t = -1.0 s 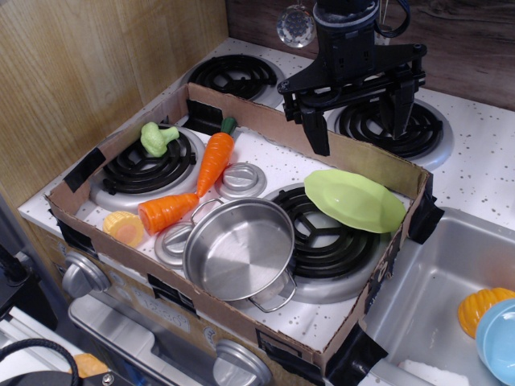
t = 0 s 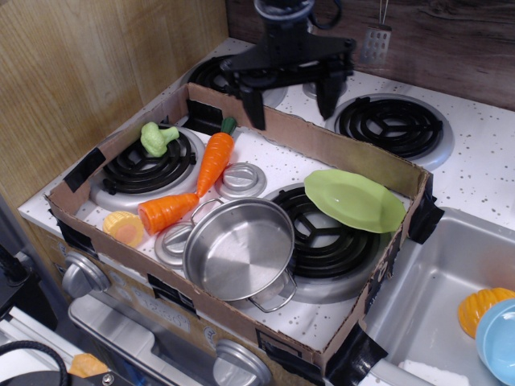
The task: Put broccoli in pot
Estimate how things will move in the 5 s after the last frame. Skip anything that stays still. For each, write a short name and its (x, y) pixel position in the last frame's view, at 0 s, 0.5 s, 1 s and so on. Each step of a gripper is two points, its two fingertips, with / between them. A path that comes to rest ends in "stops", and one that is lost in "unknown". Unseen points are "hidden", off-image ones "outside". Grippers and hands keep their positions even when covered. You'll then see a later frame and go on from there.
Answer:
green toy broccoli: (158, 138) (158, 138) (158, 138) (158, 138) (158, 138) (160, 133) (168, 128) (167, 97) (167, 66) (198, 119) (229, 173)
black robot gripper: (260, 129)/(326, 118) (220, 110)/(283, 98) (177, 107)/(235, 92) (168, 130)/(219, 114) (167, 128)/(214, 110) (149, 143)/(193, 120) (151, 154)/(189, 136) (150, 124)/(189, 108) (150, 94)/(188, 80) (182, 153)/(220, 130) (215, 211)/(253, 181)

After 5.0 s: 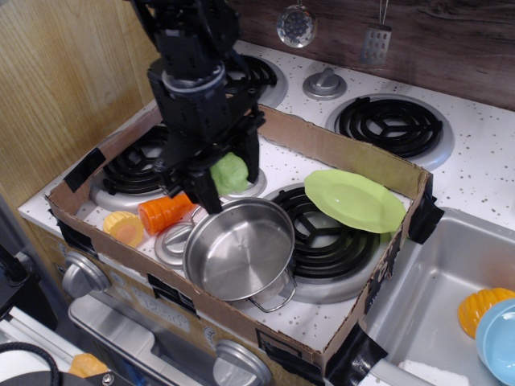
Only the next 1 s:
green toy broccoli: (229, 173) (235, 213) (217, 257)
black robot gripper: (215, 211)/(253, 181) (235, 231)/(276, 194) (238, 237)/(287, 195)

